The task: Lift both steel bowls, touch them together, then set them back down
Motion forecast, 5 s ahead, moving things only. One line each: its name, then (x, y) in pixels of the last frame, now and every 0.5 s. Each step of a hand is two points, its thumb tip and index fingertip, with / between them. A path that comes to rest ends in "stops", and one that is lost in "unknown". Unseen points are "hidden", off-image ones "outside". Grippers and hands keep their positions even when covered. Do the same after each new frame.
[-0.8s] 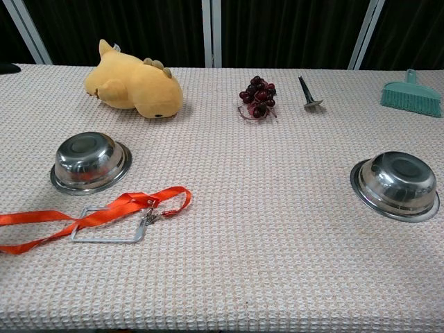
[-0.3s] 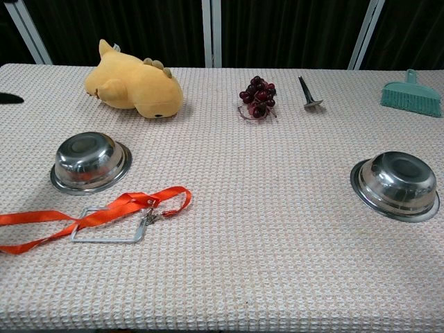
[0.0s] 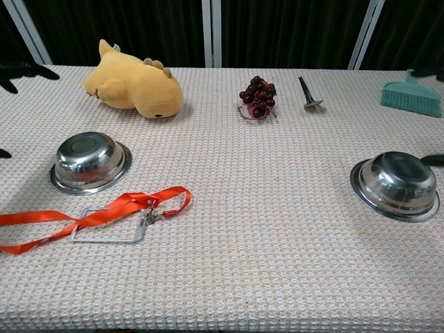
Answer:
steel bowl: (91, 163) (91, 163) (91, 163) (92, 163) (95, 162) (94, 149) (74, 76) hidden hidden hidden hidden
steel bowl: (395, 187) (395, 187) (395, 187) (395, 187) (396, 187) (397, 178) (398, 117) (344, 1) hidden hidden hidden
left robot hand: (12, 156)/(60, 78) (42, 167)/(89, 94) (62, 176)/(112, 109) (71, 182)/(123, 120) (77, 181)/(124, 128) (80, 167)/(115, 121) (67, 95)/(82, 40) outside outside outside outside
right robot hand: (420, 160)/(410, 74) (401, 197)/(388, 122) (391, 211)/(375, 144) (391, 210)/(370, 145) (394, 210)/(369, 149) (396, 202)/(373, 144) (384, 142)/(382, 76) (350, 0)/(354, 0) outside outside outside

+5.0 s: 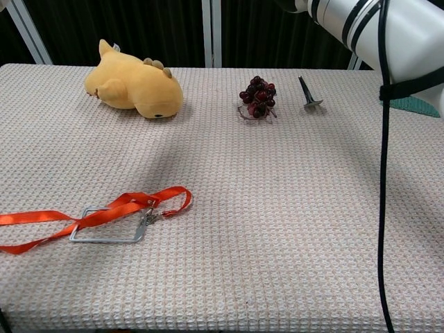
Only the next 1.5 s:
steel bowl: hidden hidden (94, 32) (55, 151)
steel bowl: hidden hidden (302, 7) (405, 145)
left robot hand: outside outside (90, 51)/(94, 0) (42, 166)/(78, 120)
right robot hand: outside outside (307, 0)/(311, 0) (407, 169)/(385, 109)

